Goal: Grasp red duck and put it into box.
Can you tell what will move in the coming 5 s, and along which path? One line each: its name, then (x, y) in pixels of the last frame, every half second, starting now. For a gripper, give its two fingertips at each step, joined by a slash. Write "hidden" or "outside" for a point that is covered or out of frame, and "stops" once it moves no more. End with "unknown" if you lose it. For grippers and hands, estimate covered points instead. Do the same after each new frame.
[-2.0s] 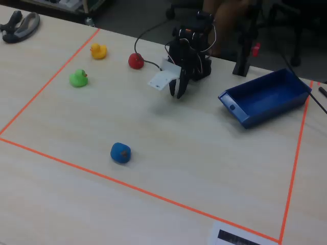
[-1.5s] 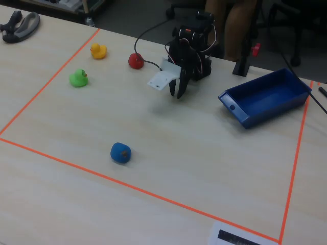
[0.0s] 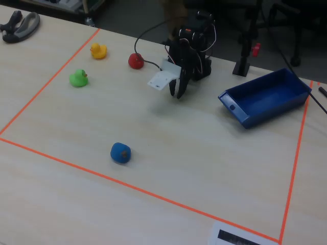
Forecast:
red rubber duck: (136, 61) (136, 61) (136, 61) (136, 61) (136, 61) (136, 61) (136, 61) (136, 61) (136, 58) (135, 56) (123, 38)
gripper: (174, 97)/(176, 98) (169, 91)/(170, 92) (126, 59)/(130, 67) (108, 34)/(108, 48) (110, 43)/(109, 59) (122, 48)/(121, 65) (130, 51)/(130, 67) (135, 54)/(136, 71) (136, 56)/(137, 63) (136, 57)/(137, 60) (122, 41)/(122, 45)

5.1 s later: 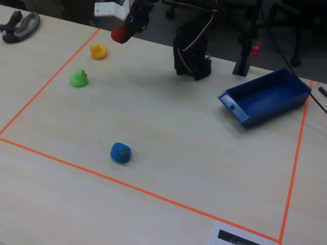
red rubber duck: (120, 34) (154, 53) (208, 73) (233, 73) (249, 79) (261, 87) (255, 96) stops
gripper: (120, 38)/(120, 41) (155, 59)/(157, 60) (210, 78)/(214, 79) (233, 78)/(239, 78) (250, 81)/(255, 80) (261, 89)/(266, 87) (253, 92)/(276, 88) (217, 93)/(218, 93) (177, 101)/(177, 101) (179, 98)/(179, 98) (178, 98)/(178, 98)

